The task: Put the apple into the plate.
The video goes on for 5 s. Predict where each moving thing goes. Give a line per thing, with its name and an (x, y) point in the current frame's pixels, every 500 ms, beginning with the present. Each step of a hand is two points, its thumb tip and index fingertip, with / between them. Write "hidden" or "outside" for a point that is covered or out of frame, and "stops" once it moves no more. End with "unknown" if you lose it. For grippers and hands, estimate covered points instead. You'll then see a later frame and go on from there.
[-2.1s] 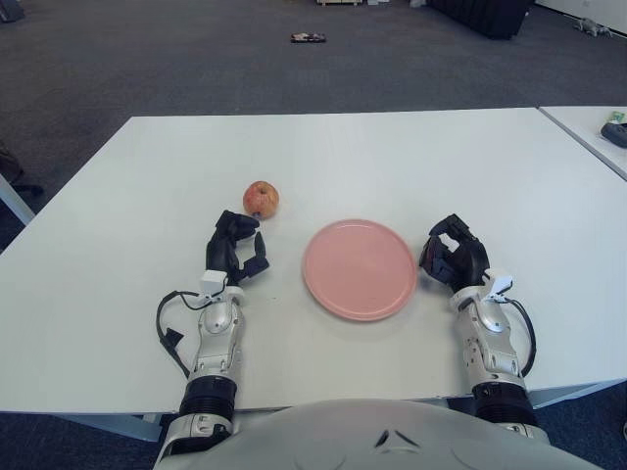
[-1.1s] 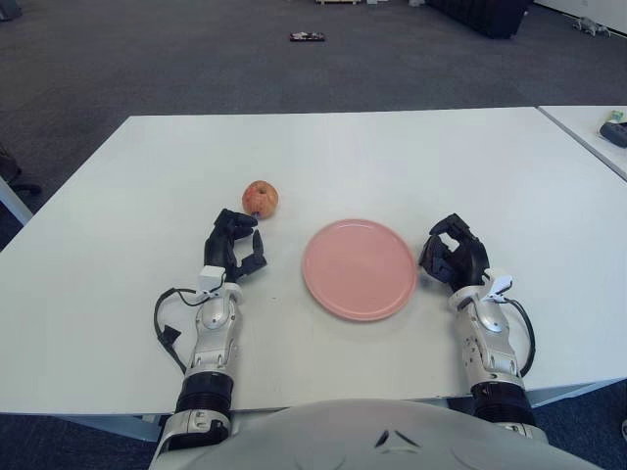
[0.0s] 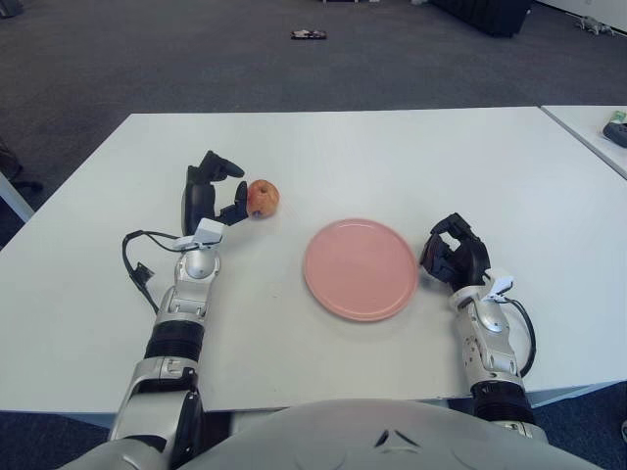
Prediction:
hand on the left: (244, 182)/(243, 174) (257, 194)/(255, 160) (271, 206)/(267, 147) (276, 217)/(273, 155) (279, 224)/(277, 165) (279, 219)/(275, 163) (277, 217)/(274, 171) (273, 213)/(272, 181) (272, 214)/(272, 184) stops

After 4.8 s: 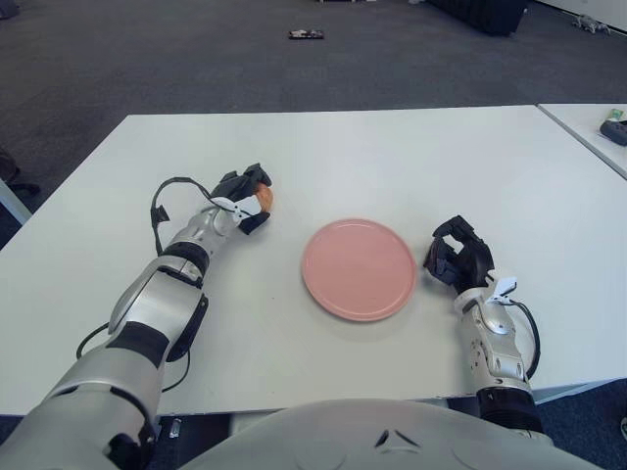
red apple: (256, 199) (254, 199) (254, 199) (253, 198) (257, 206) (271, 215) (284, 217) (286, 213) stops
hand on the left: (268, 214)/(270, 184) (267, 213)/(269, 184) (266, 212)/(269, 184) (268, 209)/(271, 184) (275, 191)/(279, 175) (295, 185)/(300, 175) (313, 194)/(320, 183) (303, 203)/(312, 187) (293, 212)/(305, 191) (291, 221)/(309, 175) (289, 225)/(306, 168)

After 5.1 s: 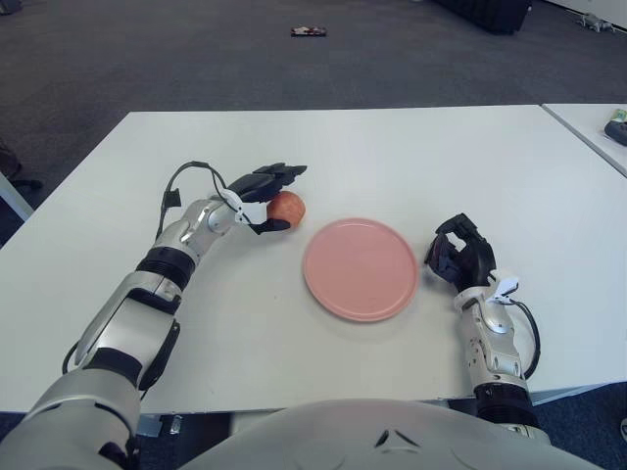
red apple: (287, 210) (291, 208) (296, 208) (301, 209) stops
hand on the left: (289, 225)/(306, 167) (288, 228)/(306, 173) (292, 229)/(313, 176) (300, 229)/(324, 177) (304, 230)/(332, 178) (305, 230)/(334, 178) (303, 229)/(333, 177) (300, 228)/(329, 178) (296, 225)/(322, 184) (290, 222)/(317, 187) (286, 220)/(315, 187)

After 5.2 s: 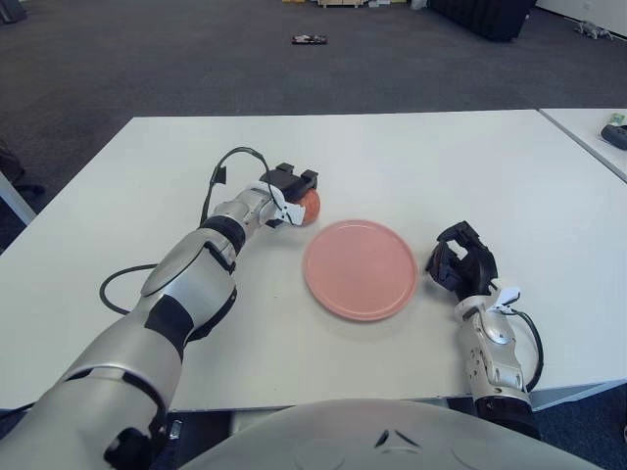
red apple: (303, 207) (303, 207) (301, 204) (304, 204) (311, 205) (319, 206) (326, 202) (331, 197) (324, 200) stops
hand on the left: (286, 220)/(315, 187) (286, 220)/(315, 187) (288, 216)/(310, 186) (293, 219)/(310, 186) (299, 219)/(313, 187) (303, 212)/(317, 186) (306, 205)/(319, 186) (310, 199)/(321, 186) (313, 198)/(324, 185) (319, 202)/(333, 184) (332, 209)/(352, 168)

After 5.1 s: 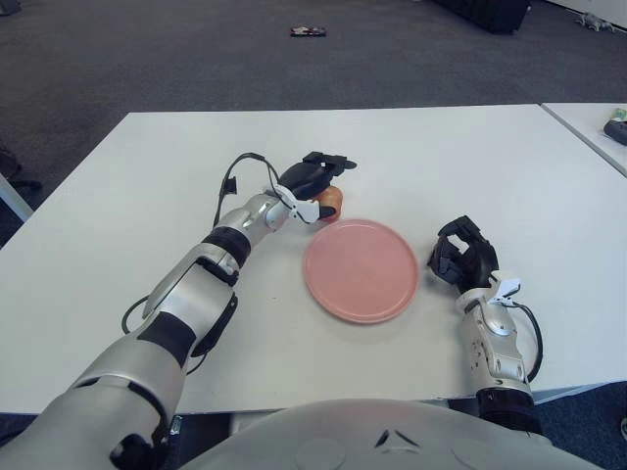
red apple: (325, 203) (325, 203) (324, 203) (316, 201) (309, 199) (301, 197) (297, 196) (294, 196) stops
hand on the left: (334, 211)/(356, 164) (337, 224)/(364, 174) (341, 237)/(373, 184) (332, 229)/(355, 180) (323, 221)/(337, 176) (315, 213)/(318, 171) (312, 210)/(313, 176) (310, 206)/(309, 181) stops

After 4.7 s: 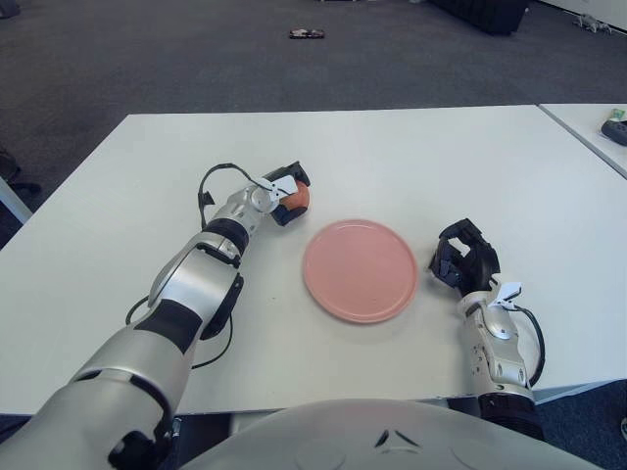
red apple: (292, 197) (292, 197) (292, 197) (300, 190) (322, 173) (333, 193) (345, 225) (357, 258) (359, 269) (355, 266) (352, 262)
hand on the left: (307, 209)/(309, 185) (307, 209)/(309, 185) (306, 208)/(309, 185) (312, 203)/(319, 178) (332, 187)/(343, 158) (342, 206)/(355, 182) (350, 237)/(362, 222) (358, 269)/(369, 261) (360, 279)/(370, 275) (358, 276)/(366, 271) (355, 273)/(362, 267)

